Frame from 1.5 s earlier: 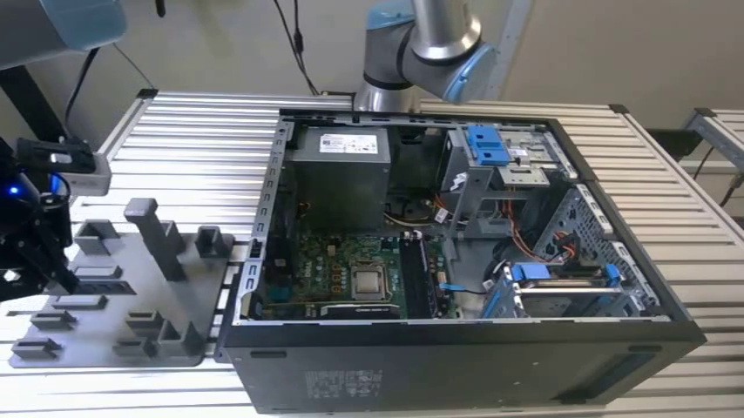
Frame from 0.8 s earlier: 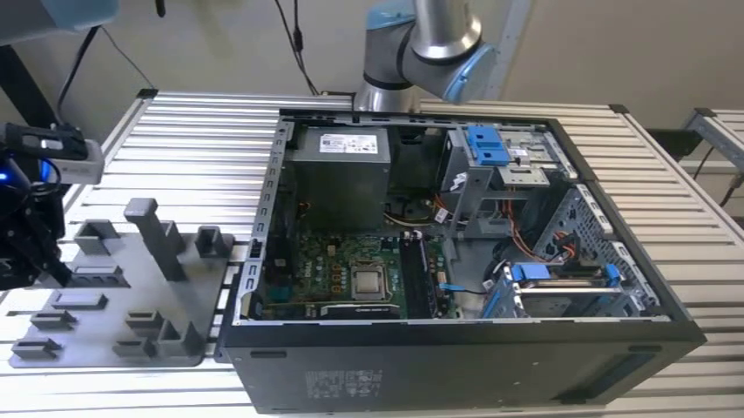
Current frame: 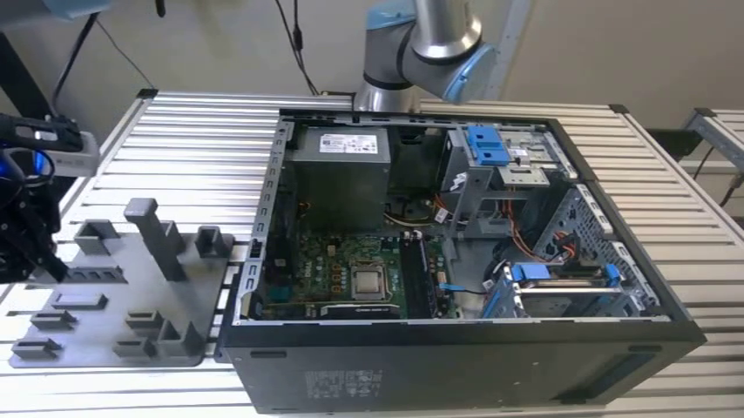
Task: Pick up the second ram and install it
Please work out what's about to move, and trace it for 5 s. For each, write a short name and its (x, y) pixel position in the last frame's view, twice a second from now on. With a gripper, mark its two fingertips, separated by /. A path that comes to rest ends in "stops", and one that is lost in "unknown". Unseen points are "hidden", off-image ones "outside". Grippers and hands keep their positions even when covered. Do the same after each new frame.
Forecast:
RAM stick: (58, 275) (56, 273) (53, 271) (51, 268) (47, 263) (43, 258) (38, 253) (34, 248) (30, 243) (26, 238) (19, 231)
gripper: (55, 278)/(53, 282) (52, 276)/(50, 279) (50, 273)/(48, 277) (46, 269)/(44, 273) (42, 265)/(40, 268) (37, 260)/(35, 263) (32, 255)/(30, 258) (28, 251)/(26, 255) (23, 246)/(20, 249) (18, 240)/(15, 244) (12, 234)/(9, 237)

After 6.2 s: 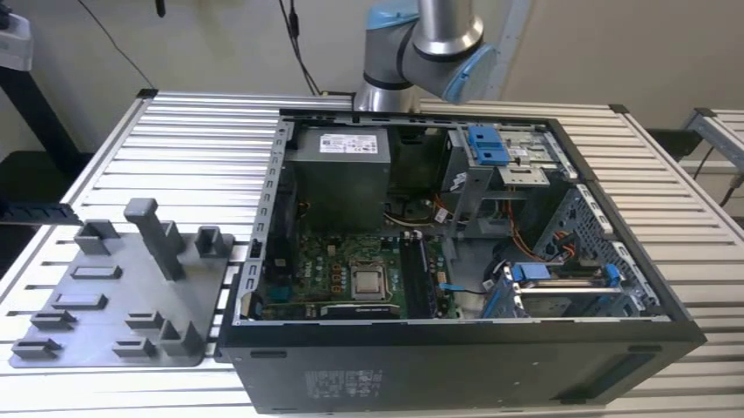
RAM stick: (3, 214) (3, 211) (2, 208) (1, 204) (0, 202) (3, 201) (6, 199) (7, 196) (19, 195) (32, 195) (46, 195)
gripper: outside outside outside outside outside outside outside outside (13, 197)/(10, 201) (27, 197)/(24, 201) (41, 197)/(39, 201)

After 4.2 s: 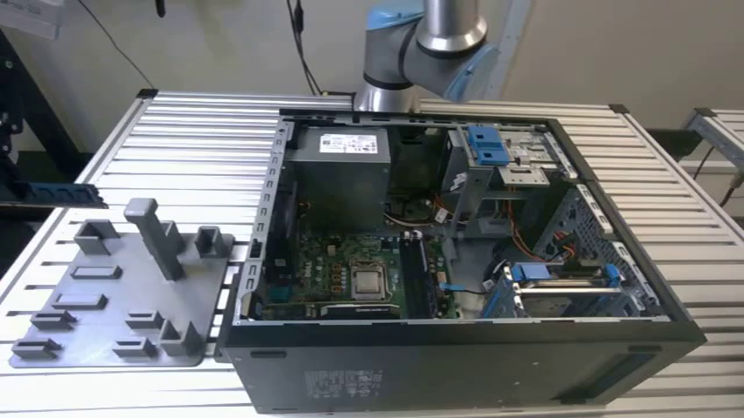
RAM stick: (23, 195) (37, 195) (51, 195) (65, 195) (79, 195) (93, 194) (108, 195) (124, 195) (141, 195) (159, 194) (176, 194)
gripper: (18, 197)/(15, 201) (33, 197)/(30, 201) (48, 197)/(45, 200) (62, 197)/(59, 200) (77, 197)/(74, 200) (92, 196)/(90, 200) (108, 196)/(106, 200) (124, 196)/(122, 200) (141, 196)/(139, 200) (161, 196)/(159, 199) (179, 196)/(178, 199)

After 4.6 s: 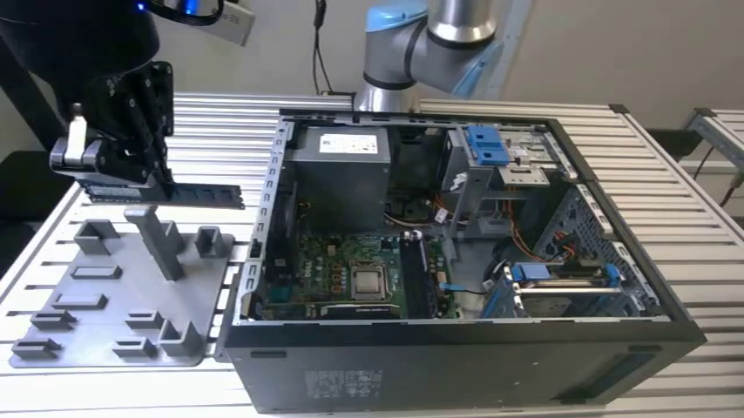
RAM stick: (163, 194) (180, 194) (197, 194) (214, 194) (233, 194) (252, 194) (271, 194) (289, 194) (306, 194) (322, 194) (343, 193)
gripper: (165, 196)/(163, 199) (183, 196)/(181, 199) (200, 196)/(198, 199) (218, 196)/(217, 199) (237, 195)/(236, 199) (255, 195)/(254, 199) (273, 195)/(272, 199) (290, 195)/(289, 198) (307, 195)/(307, 198) (325, 195)/(324, 198) (347, 194)/(346, 198)

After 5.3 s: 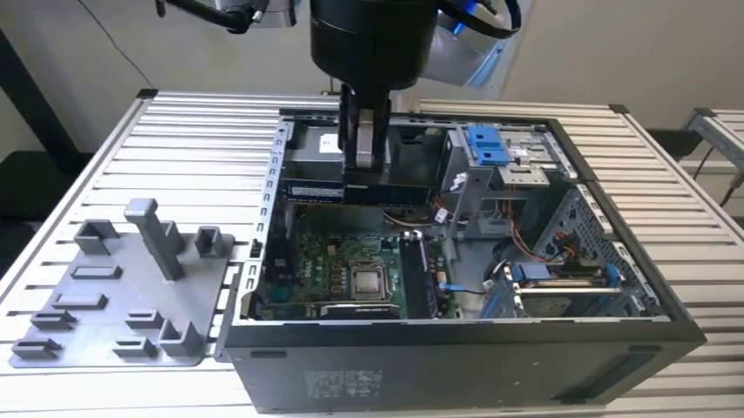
RAM stick: (356, 193) (379, 193) (401, 194) (419, 194) (434, 194) (446, 194) (451, 194) (451, 194) (450, 190) (448, 181) (447, 171)
gripper: (359, 194)/(359, 198) (381, 194)/(381, 198) (402, 194)/(402, 197) (420, 194)/(420, 197) (435, 194)/(436, 197) (448, 194)/(449, 197) (449, 194)/(450, 197) (450, 194)/(450, 197) (449, 191)/(450, 195) (446, 182)/(447, 185) (443, 170)/(443, 173)

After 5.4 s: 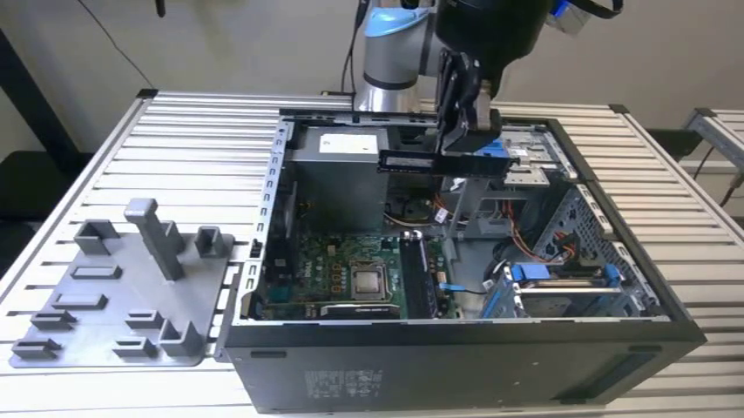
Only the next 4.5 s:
RAM stick: (445, 164) (444, 155) (443, 148) (443, 144) (443, 140) (443, 137) stops
gripper: (440, 161)/(441, 163) (439, 152)/(439, 154) (439, 146)/(439, 149) (439, 142)/(439, 145) (439, 138)/(440, 141) (439, 134)/(440, 136) stops

